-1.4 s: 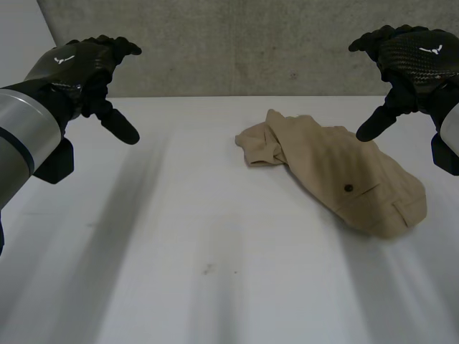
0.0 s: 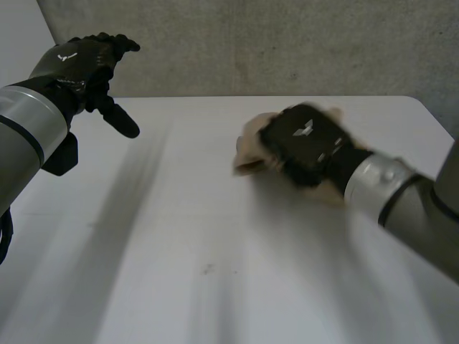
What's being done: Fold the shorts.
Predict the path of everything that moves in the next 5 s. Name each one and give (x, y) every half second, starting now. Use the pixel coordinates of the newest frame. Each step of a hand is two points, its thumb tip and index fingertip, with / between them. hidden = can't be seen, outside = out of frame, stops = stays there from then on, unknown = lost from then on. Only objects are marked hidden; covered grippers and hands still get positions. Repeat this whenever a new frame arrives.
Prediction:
khaki shorts: (310, 156) (249, 235) (242, 248) (245, 248) (227, 101) (221, 103) (220, 151) (219, 199) (219, 198) (219, 206) (239, 221)
left robot hand: (135, 133)/(137, 48) (156, 165)/(164, 93) (202, 226)/(224, 168) (204, 216)/(222, 177) outside outside outside (139, 290)/(157, 236) (133, 263)/(141, 244) (95, 199)/(98, 183) (153, 173)/(156, 159)
right robot hand: (281, 168)/(263, 141) (299, 234)/(261, 174) (318, 316)/(286, 238) (305, 340)/(274, 276) outside outside outside (316, 240)/(308, 225) (317, 237)/(310, 223) (368, 219)/(351, 200) (336, 214)/(314, 191)

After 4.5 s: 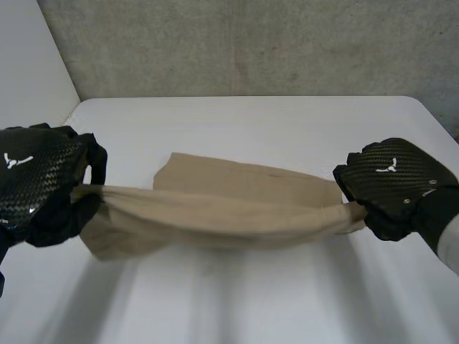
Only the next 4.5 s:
khaki shorts: (219, 206) (239, 221) (240, 204) (244, 207) (245, 208) (281, 216) (282, 219) (259, 227) (256, 233) (259, 234)
left robot hand: (95, 199)/(98, 183) (153, 173)/(156, 159) (176, 158)/(181, 140) (174, 165)/(181, 112) (170, 199)/(178, 132) (164, 219)/(172, 153) (159, 214)/(166, 147) (188, 204)/(197, 134) (211, 217)/(222, 148) (215, 242)/(226, 174)
right robot hand: (368, 219)/(351, 200) (336, 214)/(314, 191) (318, 181)/(305, 164) (344, 183)/(331, 133) (353, 220)/(342, 176) (403, 223)/(396, 200) (313, 212)/(300, 197) (258, 207)/(239, 161) (292, 209)/(270, 145) (312, 218)/(289, 159)

